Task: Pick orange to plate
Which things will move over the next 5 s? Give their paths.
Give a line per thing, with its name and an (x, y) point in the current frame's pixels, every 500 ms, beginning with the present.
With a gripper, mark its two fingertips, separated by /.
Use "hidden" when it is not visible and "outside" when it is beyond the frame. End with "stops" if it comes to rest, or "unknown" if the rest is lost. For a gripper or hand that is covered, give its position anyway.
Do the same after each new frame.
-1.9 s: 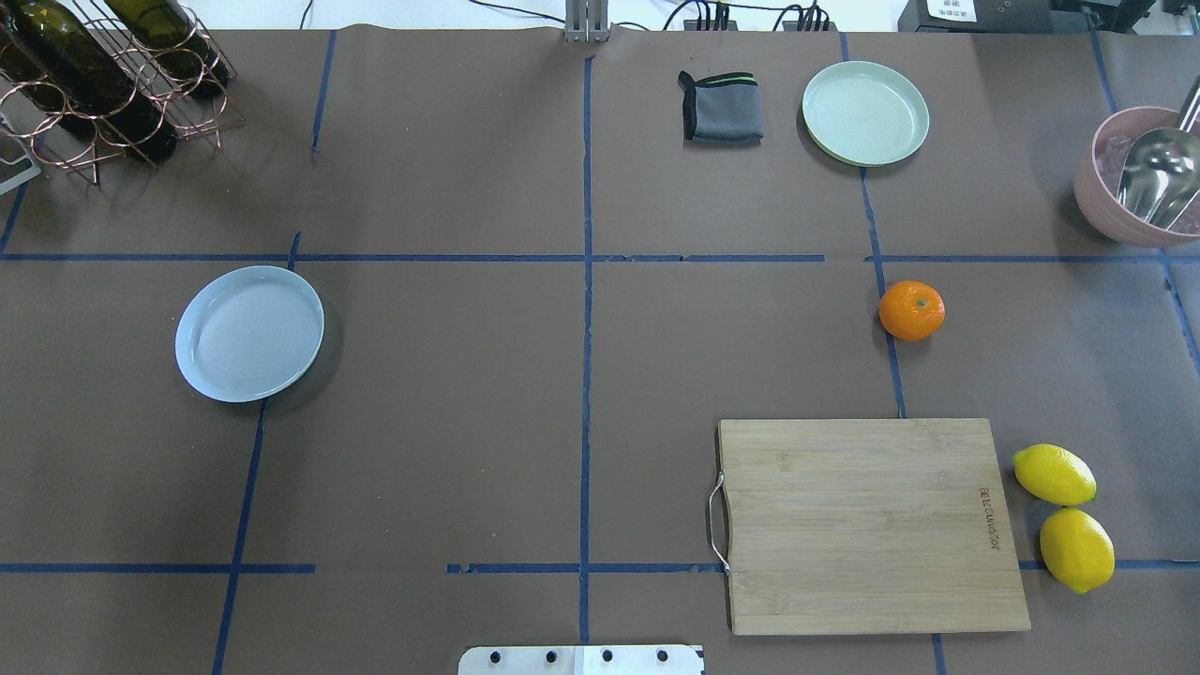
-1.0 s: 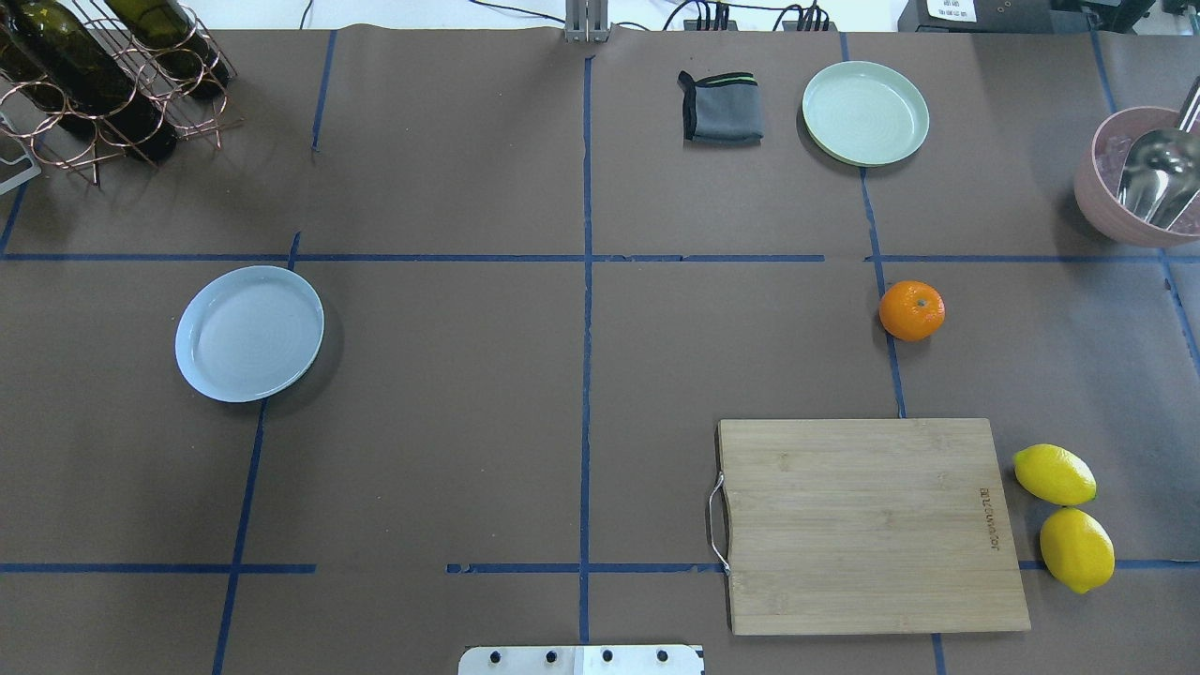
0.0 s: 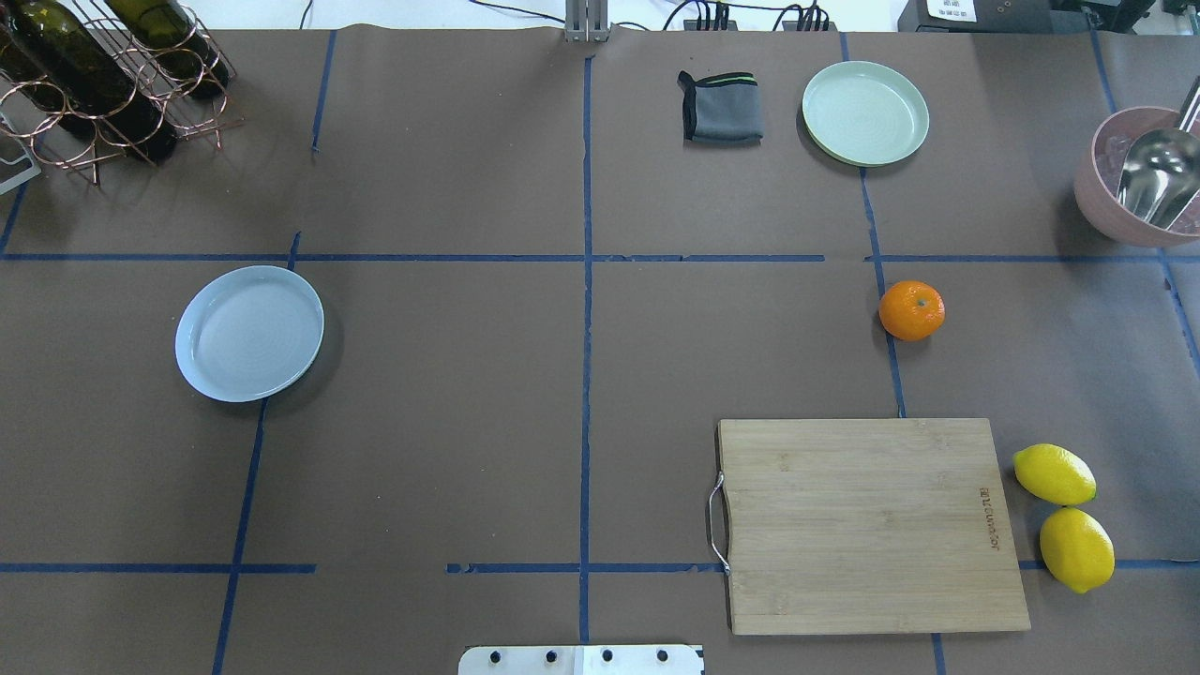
light blue plate: (249, 334) (249, 334) (249, 334) (258, 337) (267, 342) (268, 342) (269, 343) (279, 339) (301, 330) (323, 321) (410, 308)
robot's left gripper: outside outside/(63, 239) (99, 299)/(166, 304) (140, 324)/(181, 324) (169, 318)/(204, 318) (179, 323)/(212, 323) (186, 327)/(214, 327) (209, 330)/(225, 330) (213, 332)/(221, 332) (227, 327)/(229, 327) (346, 277)/(348, 277)

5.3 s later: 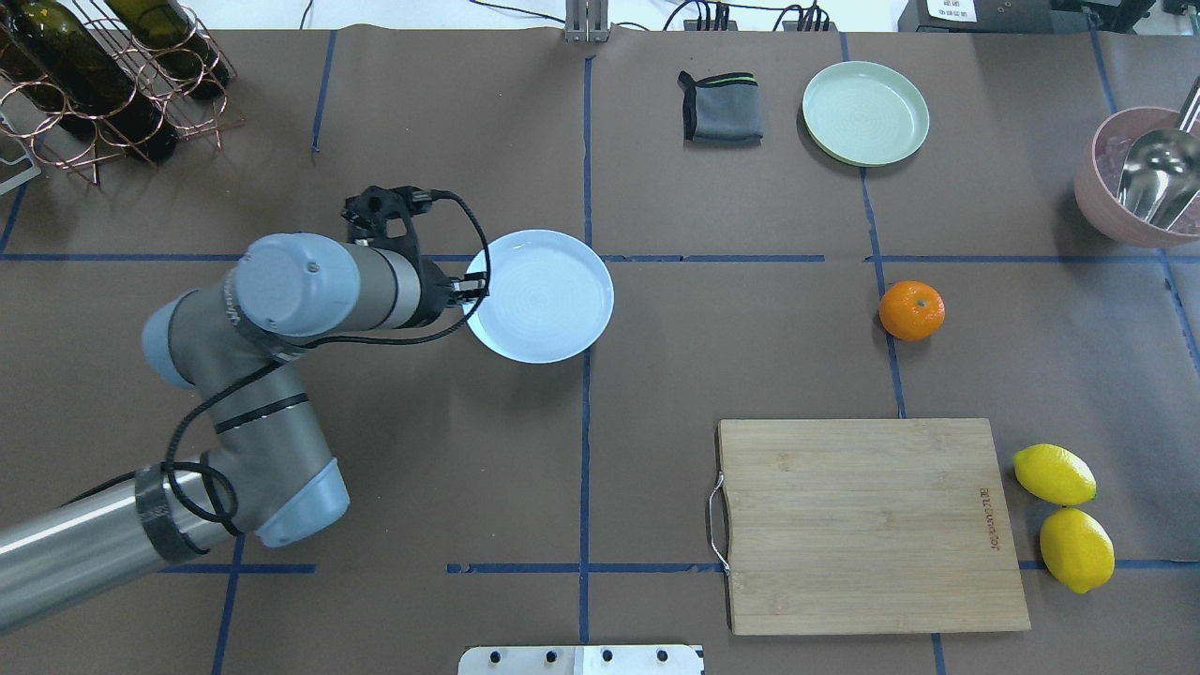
light blue plate: (538, 296) (567, 312) (594, 326) stops
orange: (911, 311) (911, 311) (911, 311) (911, 311) (911, 311) (911, 311) (910, 311) (905, 308) (900, 305) (846, 297) (698, 300)
robot's left gripper: (466, 293)/(467, 293) (518, 318)/(520, 318) (501, 325)/(537, 322) (335, 254)/(406, 268) (0, 201)/(72, 216) outside outside stops
robot's right gripper: outside outside outside (1187, 256)/outside (1036, 265)/(1098, 244) (922, 293)/(988, 274) (889, 316)/(954, 297) (877, 320)/(937, 300) (879, 322)/(932, 304) (822, 304)/(875, 293) (653, 300)/(710, 298)

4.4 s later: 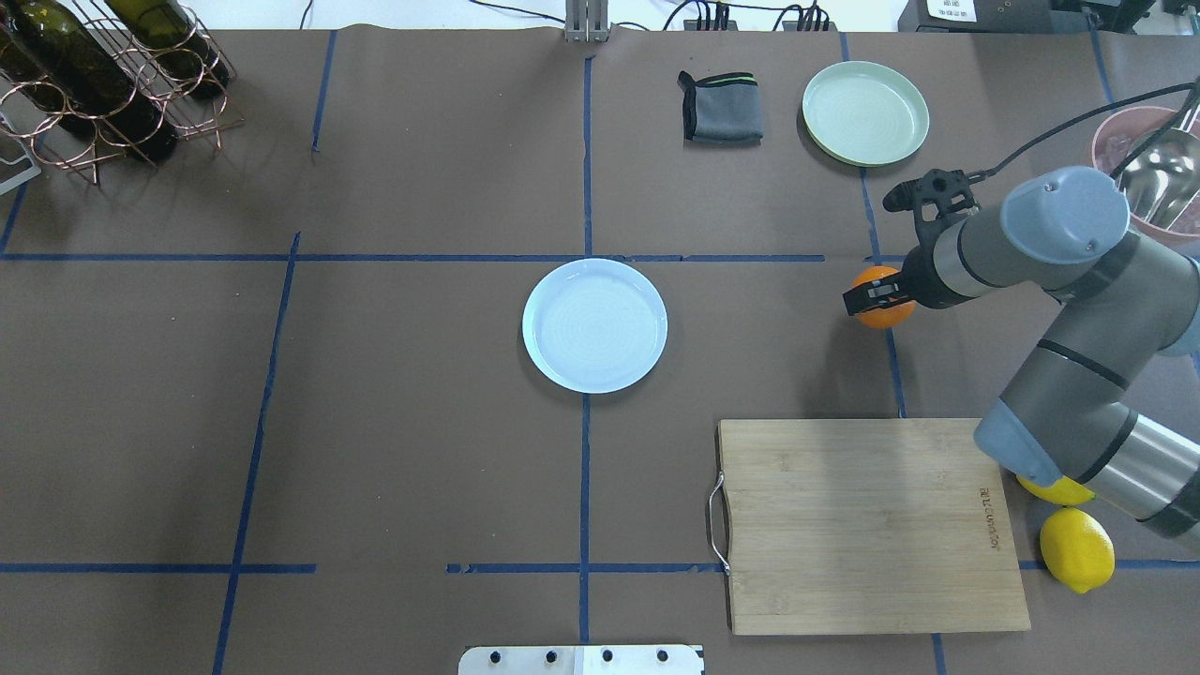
orange: (879, 296) (731, 300) (624, 308) (598, 322) stops
robot's right gripper: (849, 308)/(900, 295) (683, 299)/(741, 296) (587, 314)/(644, 313) (567, 326)/(624, 324) (558, 313)/(627, 311) (639, 226)/(710, 219) (874, 145)/(944, 122) (1130, 122)/outside outside outside outside

